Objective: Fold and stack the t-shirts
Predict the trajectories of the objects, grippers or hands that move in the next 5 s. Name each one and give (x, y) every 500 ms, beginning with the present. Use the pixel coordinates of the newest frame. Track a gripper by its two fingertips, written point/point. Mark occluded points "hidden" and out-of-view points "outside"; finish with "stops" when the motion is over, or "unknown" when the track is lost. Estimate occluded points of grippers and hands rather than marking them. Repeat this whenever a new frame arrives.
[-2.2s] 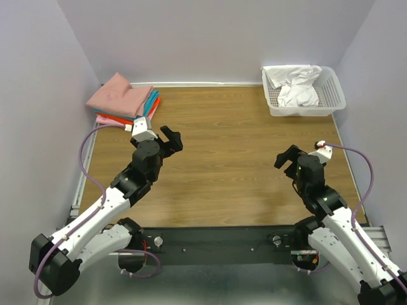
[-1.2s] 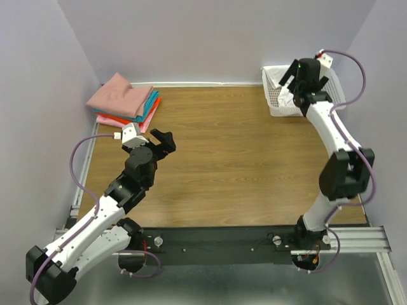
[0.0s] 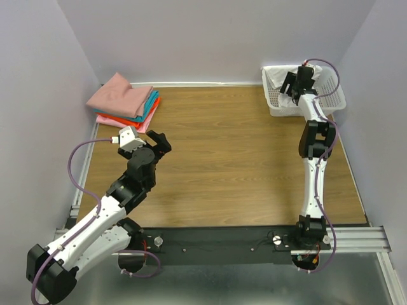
white t-shirt: (294, 85) (293, 85) (286, 71) (252, 61) (219, 90) (219, 149) (219, 149) (219, 149) (223, 147) (230, 147) (233, 147)
robot's left gripper: (144, 144)/(162, 134) (142, 144)/(161, 134) (144, 145)/(162, 135) (147, 144)/(165, 135) (141, 155)/(156, 142) (150, 165)/(166, 154) (153, 164)/(170, 153) (150, 165)/(166, 154) (155, 166)/(172, 156) (164, 157)/(180, 147) (176, 160)/(188, 154)
robot's right gripper: (282, 91)/(297, 95) (291, 95)/(292, 95) (294, 69)/(296, 70) (270, 29)/(273, 29) (227, 69)/(229, 69) (249, 139)/(269, 142) (211, 186)/(230, 179) (211, 192)/(215, 190) (248, 175)/(248, 175) (285, 169)/(285, 169) (285, 171)/(285, 171)

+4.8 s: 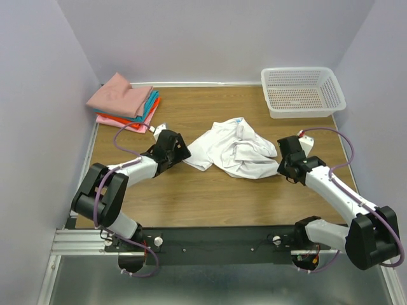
white t-shirt: (233, 149) (230, 141) (225, 132) (205, 125) (202, 136) (206, 89) (205, 74) (211, 121) (212, 139) stops
robot's left gripper: (174, 159)/(189, 152) (185, 156)/(185, 156) (178, 113)/(178, 113) (108, 79)/(108, 79) (101, 56)/(101, 56) (133, 21)/(133, 21) (132, 64)/(132, 64) (156, 152)/(156, 152) (164, 177)/(164, 177) (159, 175)/(159, 175) (161, 163)/(161, 163)
robot's right gripper: (286, 170)/(286, 170) (285, 171)/(285, 171) (292, 130)/(292, 130) (321, 86)/(321, 86) (312, 73)/(312, 73) (285, 56)/(285, 56) (284, 81)/(284, 81) (274, 160)/(274, 160) (276, 176)/(276, 176) (276, 183)/(276, 183) (275, 186)/(275, 186)

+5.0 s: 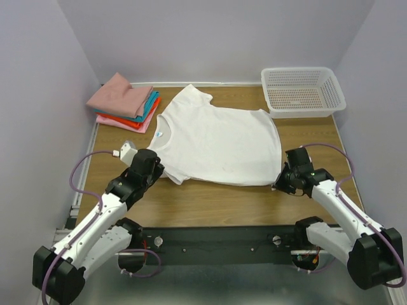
robot's left gripper: (161, 164)/(161, 164) (169, 144)/(169, 144) (174, 136)/(174, 136) (168, 132)/(182, 125) (172, 141)/(189, 134) (184, 145)/(201, 140) (196, 127)/(213, 124) (181, 141)/(199, 137) (189, 144)/(206, 140) (196, 134)/(213, 132) (179, 140)/(196, 136)
robot's right gripper: (274, 186)/(274, 186) (277, 171)/(277, 171) (275, 166)/(275, 166) (274, 158)/(284, 160) (278, 144)/(298, 152) (259, 155)/(278, 161) (261, 151)/(280, 157) (261, 152)/(281, 158) (261, 154)/(280, 159) (260, 154)/(279, 159) (247, 153)/(264, 158)

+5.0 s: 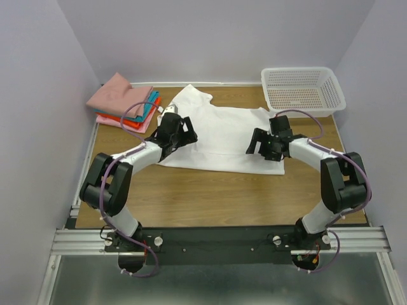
white t-shirt: (215, 135) (214, 143) (214, 158) stops
robot's left gripper: (179, 141)/(196, 136) (170, 170)/(187, 162) (164, 182)/(181, 172) (165, 115)/(183, 106) (177, 90)/(195, 87) (174, 102)/(188, 101) (177, 106)/(183, 106) (181, 109)/(181, 109) (181, 104)/(181, 104) (181, 108)/(181, 108) (181, 108)/(181, 108)
robot's right gripper: (247, 153)/(264, 158) (248, 160)/(265, 166) (254, 172)/(270, 180) (265, 147)/(284, 155) (270, 148)/(290, 156) (272, 149)/(292, 157) (272, 149)/(292, 157) (272, 146)/(292, 154) (268, 123)/(284, 131) (269, 122)/(284, 131) (273, 126)/(283, 131)

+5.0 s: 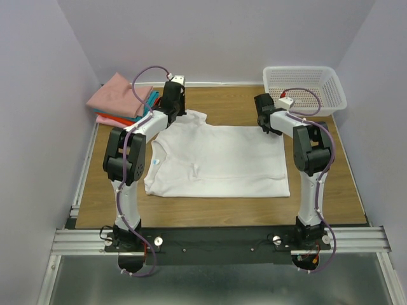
white t-shirt: (214, 158) (216, 159) (217, 163) (218, 167) (218, 171) (218, 172) (218, 172) (218, 172) (219, 165) (220, 160) (220, 159)
robot's left gripper: (181, 108)/(181, 108) (181, 109)/(181, 109) (178, 119)/(178, 119) (169, 130)/(169, 130) (163, 141)/(163, 141) (161, 168)/(161, 168) (152, 171)/(165, 160) (175, 164)/(191, 158) (197, 134)/(213, 129) (222, 115)/(237, 113) (223, 111)/(238, 110)
robot's right gripper: (273, 126)/(283, 131) (279, 131)/(280, 132) (282, 132)/(282, 132) (282, 142)/(282, 142) (280, 148)/(280, 148) (279, 160)/(280, 160) (276, 155)/(293, 165) (256, 150)/(274, 157) (247, 169)/(265, 176) (209, 214)/(226, 210) (212, 192)/(229, 190)

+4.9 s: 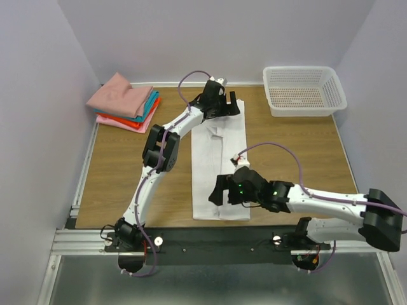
white t-shirt: (220, 159) (220, 159) (220, 159) (220, 159) (220, 159) (220, 159) (219, 156) (219, 147) (218, 141) (218, 138) (218, 136)
robot's left gripper: (223, 113)/(238, 112) (205, 117)/(224, 115) (191, 204)/(210, 203) (189, 218)/(201, 217) (196, 219)/(200, 219) (198, 217)/(198, 217) (203, 203)/(203, 203) (204, 183)/(204, 183) (201, 161)/(201, 161) (198, 149)/(198, 149) (199, 139)/(199, 139)
robot's right gripper: (209, 198)/(227, 195) (228, 190)/(245, 192) (233, 201)/(251, 204) (235, 210)/(252, 214) (240, 213)/(249, 216) (245, 216)/(245, 216) (240, 201)/(240, 201) (240, 179)/(240, 179) (238, 160)/(238, 160) (241, 146)/(241, 146) (241, 137)/(241, 137)

